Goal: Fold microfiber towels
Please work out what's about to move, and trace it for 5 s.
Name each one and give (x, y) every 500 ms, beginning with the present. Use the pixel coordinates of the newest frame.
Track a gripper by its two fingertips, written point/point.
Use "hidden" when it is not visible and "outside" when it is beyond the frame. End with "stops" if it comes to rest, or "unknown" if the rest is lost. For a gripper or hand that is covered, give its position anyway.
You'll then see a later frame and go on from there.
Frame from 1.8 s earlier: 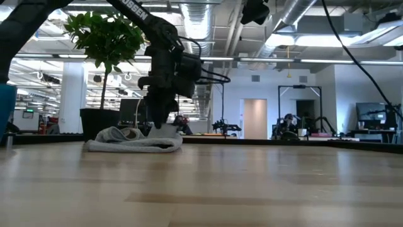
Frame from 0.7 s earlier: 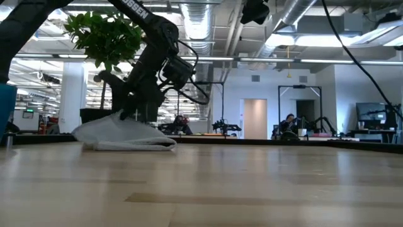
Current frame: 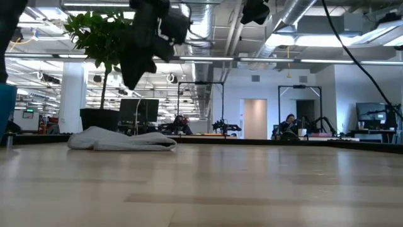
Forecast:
gray microfiber towel: (120, 141) (120, 141) (120, 141) (119, 141) (117, 141) (113, 141) (78, 123) (40, 103) (5, 85) (1, 82) (1, 83)
robot's left gripper: (128, 92)/(124, 89) (139, 93)/(135, 90) (134, 127)/(133, 129) (131, 146)/(129, 148) (126, 148)/(125, 151) (120, 151)/(118, 153) (84, 137)/(84, 137) outside outside outside outside
robot's right gripper: (249, 7)/(242, 23) (249, 7)/(242, 23) (246, 5)/(240, 21) (246, 5)/(240, 22) (246, 5)/(240, 22) (246, 5)/(240, 22) (246, 5)/(240, 22) (246, 5)/(240, 22) outside/(241, 15) outside/(239, 11) outside/(237, 9)

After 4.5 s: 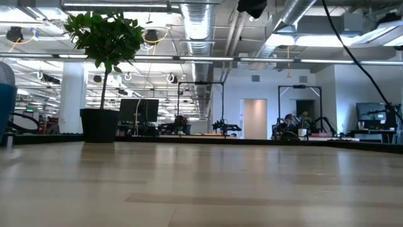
robot's left gripper: outside outside outside outside outside outside outside (91, 12)/(91, 12) (95, 41)/(95, 41) (97, 62)/(97, 62) (97, 66)/(97, 66)
robot's right gripper: outside/(239, 11) outside/(237, 9) outside/(241, 7) outside outside outside outside outside (315, 13)/(314, 13) (314, 41)/(313, 42) (312, 55)/(311, 56)

